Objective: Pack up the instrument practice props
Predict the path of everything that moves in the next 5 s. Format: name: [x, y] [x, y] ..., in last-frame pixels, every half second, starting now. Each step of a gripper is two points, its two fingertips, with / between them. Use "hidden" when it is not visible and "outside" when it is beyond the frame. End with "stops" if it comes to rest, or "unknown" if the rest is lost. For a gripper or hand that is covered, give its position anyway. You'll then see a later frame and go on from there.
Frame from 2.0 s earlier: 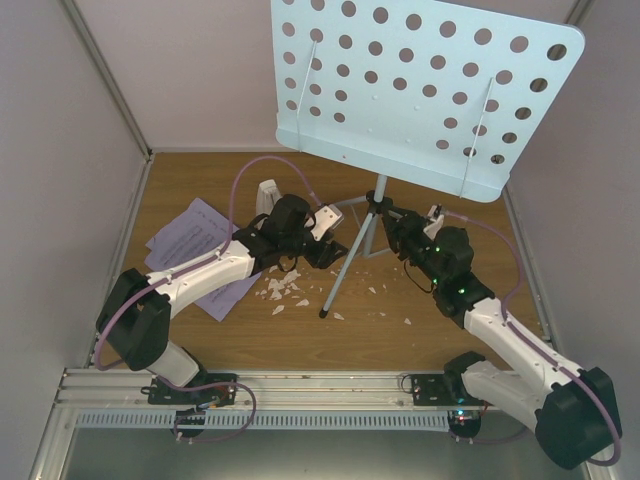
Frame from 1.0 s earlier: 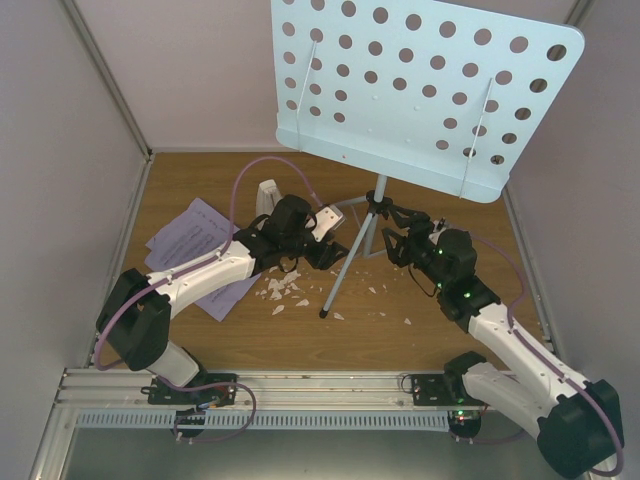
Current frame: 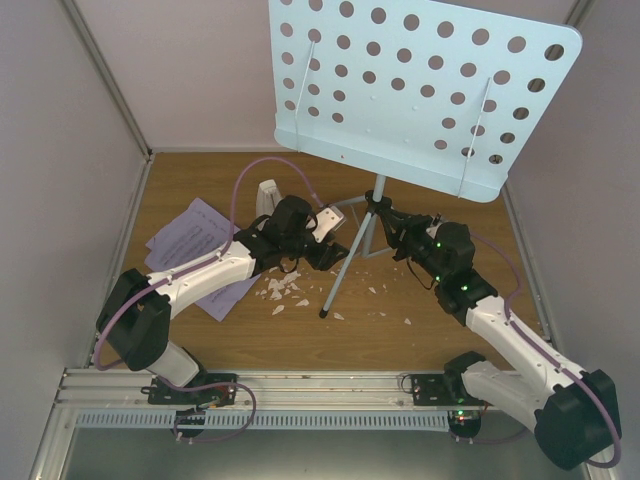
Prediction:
robot's left gripper: [334, 239]/[348, 254] [336, 241]/[350, 257] [342, 244]/[355, 261] [341, 243]/[354, 260] [340, 242]/[354, 260] [340, 233]/[356, 259] [340, 235]/[355, 255] [354, 240]/[365, 253] [356, 239]/[365, 249] [365, 245]/[366, 246] [367, 246]/[369, 248]
robot's right gripper: [384, 210]/[382, 215] [384, 210]/[383, 214] [385, 210]/[386, 213] [385, 212]/[388, 212] [384, 211]/[394, 208] [413, 219]/[437, 215] [425, 193]/[438, 188] [384, 184]/[387, 168] [376, 175]/[377, 164] [376, 171]/[376, 164] [376, 179]/[377, 172]

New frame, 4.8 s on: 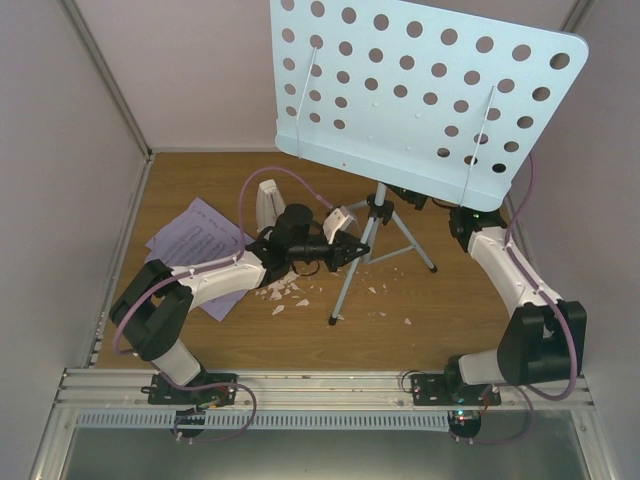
light blue music stand: [408, 139] [411, 144] [408, 151] [400, 159] [398, 161] [403, 155] [415, 148] [428, 164] [430, 191] [427, 210] [424, 219]
robot's left gripper: [366, 245]/[368, 247] [367, 243]/[369, 246] [366, 245]/[368, 247] [359, 251]/[360, 254] [358, 252]/[360, 255] [358, 252]/[360, 255] [372, 242]/[373, 245] [367, 253]/[369, 255] [353, 257]/[356, 259] [352, 246]/[368, 258] [342, 264]/[363, 281]
robot's right gripper: [375, 175]/[376, 168] [375, 184]/[377, 177] [374, 185]/[376, 179] [366, 203]/[370, 185] [366, 187]/[369, 166] [367, 179]/[368, 169] [376, 172]/[379, 165] [386, 177]/[390, 175] [395, 202]/[397, 205] [393, 224]/[396, 229] [394, 230]/[397, 235]

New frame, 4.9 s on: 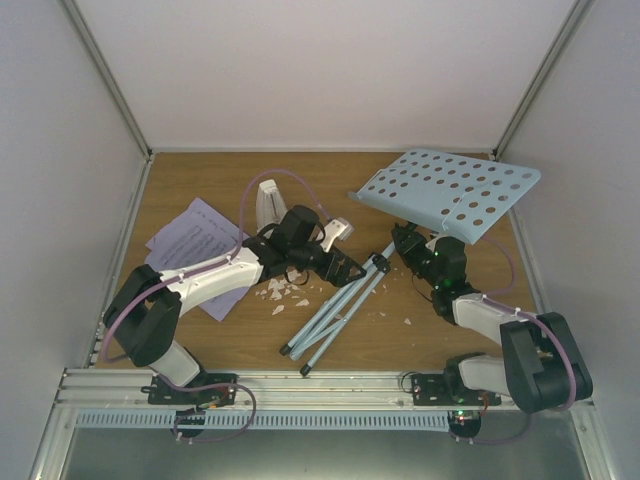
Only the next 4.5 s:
light blue music stand: [424, 218] [425, 220] [425, 223] [421, 224] [414, 222] [411, 218] stops
robot's left gripper: [344, 258]/[365, 275] [340, 290]/[361, 308] [339, 304]/[357, 321] [340, 308]/[351, 318] [334, 304]/[346, 314] [333, 268]/[345, 278] [327, 255]/[346, 273] [332, 217]/[355, 241] [186, 201]/[220, 197] [182, 246]/[215, 237]
robot's right gripper: [394, 230]/[397, 235] [395, 232]/[398, 238] [395, 233]/[399, 238] [396, 237]/[400, 243] [400, 242]/[408, 258] [407, 248]/[416, 268] [419, 258]/[433, 278] [426, 232]/[458, 244] [454, 205]/[491, 216] [449, 239]/[486, 248]

